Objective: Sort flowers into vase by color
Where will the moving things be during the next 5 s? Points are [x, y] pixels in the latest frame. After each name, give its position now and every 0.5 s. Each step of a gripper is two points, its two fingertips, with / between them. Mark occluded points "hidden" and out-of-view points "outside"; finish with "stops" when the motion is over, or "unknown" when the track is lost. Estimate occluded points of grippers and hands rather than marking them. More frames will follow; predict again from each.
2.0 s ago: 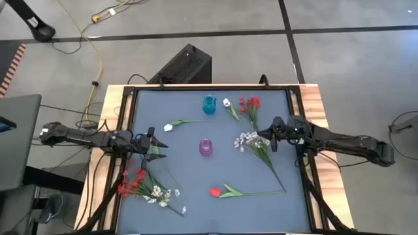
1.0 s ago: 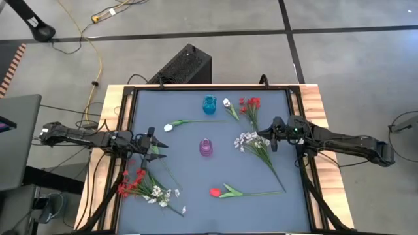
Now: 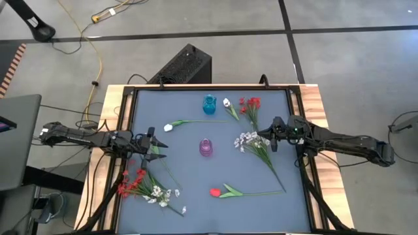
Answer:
white flower bunch: [256, 151] [256, 151] [256, 151] [256, 151] [256, 151] [256, 151] [256, 153] [256, 160] [247, 162] [227, 125] [223, 78]
red flower bunch: [252, 114] [252, 114] [252, 114] [252, 114] [252, 114] [252, 114] [251, 116] [250, 120] stops
robot's left gripper: [168, 148]/[167, 156] [169, 143]/[168, 150] [171, 133]/[171, 141] [179, 133]/[181, 141] stops
robot's right gripper: [258, 135]/[258, 134] [258, 134]/[258, 134] [256, 121]/[257, 121] [256, 138]/[256, 138] [269, 152]/[270, 152] [267, 162]/[273, 154] [267, 165]/[272, 159] [276, 168]/[277, 166] [264, 174]/[265, 174] [221, 134]/[221, 133] [217, 83]/[217, 82]

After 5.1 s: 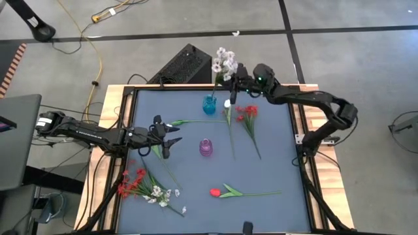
white flower bunch: [223, 69] [219, 71] [218, 75] stops
white tulip: [185, 123] [185, 123] [185, 123] [185, 123] [185, 123] [185, 123] [185, 123] [185, 123] [181, 123] [177, 125] [173, 127]
robot's right gripper: [216, 81]/[217, 81] [211, 87]/[211, 85] [215, 95]/[218, 90] [223, 107]/[226, 99] [236, 104]/[240, 95] [246, 117]/[253, 110] [233, 131]/[242, 125] [226, 132]/[235, 127] [231, 134]/[233, 133] [243, 126]/[243, 126] [241, 129]/[241, 129]

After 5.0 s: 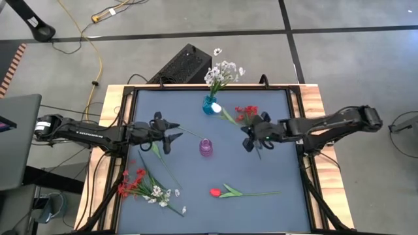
white tulip: [230, 118] [212, 123] [195, 128] [192, 127] [192, 126] [193, 124] [193, 121] [193, 119] [193, 119] [193, 122] [193, 123]
robot's left gripper: [181, 127]/[184, 135] [198, 128]/[199, 137] [209, 129]/[209, 139] [208, 128]/[208, 138] [207, 128]/[207, 138] [201, 126]/[201, 136] [202, 125]/[202, 134] [206, 122]/[206, 132] [207, 123]/[207, 133] [206, 123]/[206, 133] [206, 131]/[206, 131]
robot's right gripper: [241, 129]/[241, 129] [214, 131]/[214, 131] [206, 137]/[206, 137] [206, 135]/[206, 135] [206, 134]/[206, 133] stops

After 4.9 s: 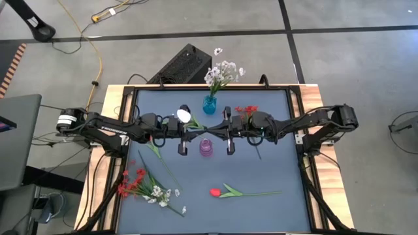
white tulip: [193, 123] [193, 123] [183, 97] [183, 83] [188, 78] [193, 79] [198, 80] [201, 82] [201, 87] stops
robot's left gripper: [206, 129]/[206, 131] [206, 128]/[206, 128] [194, 96]/[194, 96] [190, 84]/[190, 84] [198, 84]/[198, 84] [199, 83]/[199, 83] [205, 87]/[205, 87] [205, 90]/[205, 90] [202, 92]/[204, 96] [195, 96]/[197, 102] [181, 104]/[183, 110]
robot's right gripper: [207, 130]/[207, 130] [207, 130]/[207, 125] [221, 130]/[221, 121] [230, 130]/[230, 122] [229, 131]/[229, 123] [229, 131]/[229, 123] [229, 135]/[229, 126] stops

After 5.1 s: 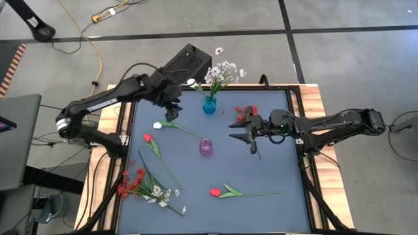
white flower bunch: [158, 189] [158, 189] [158, 189] [158, 189] [158, 189] [158, 189] [158, 189] [158, 189] [157, 189] [157, 190] [166, 183]
robot's left gripper: [180, 103]/[181, 110] [174, 110]/[176, 118] [173, 119]/[175, 126] [178, 126]/[178, 133] [166, 147]/[165, 153] [161, 159]/[158, 167] [150, 165]/[146, 172] [154, 171]/[150, 177] [153, 172]/[148, 178] [153, 172]/[148, 178] [154, 176]/[154, 176]
robot's right gripper: [229, 135]/[229, 127] [230, 138]/[229, 130] [224, 141]/[224, 134] [221, 141]/[222, 134] [221, 134]/[222, 127] [221, 132]/[222, 125] [221, 138]/[221, 130] stops

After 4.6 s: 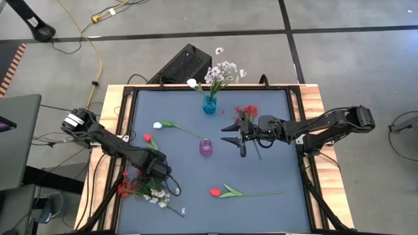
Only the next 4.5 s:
white flower bunch: [157, 190] [167, 181] [176, 173] [170, 131] [183, 102] [196, 90] [201, 85] [205, 81] [205, 82] [205, 86]
robot's left gripper: [153, 173]/[149, 178] [156, 174]/[156, 174] [166, 162]/[166, 162] [183, 128]/[183, 128] [197, 108]/[197, 108] [208, 92]/[208, 92] [208, 92]/[208, 92] [208, 93]/[208, 93] [207, 92]/[207, 92] [205, 91]/[207, 96]

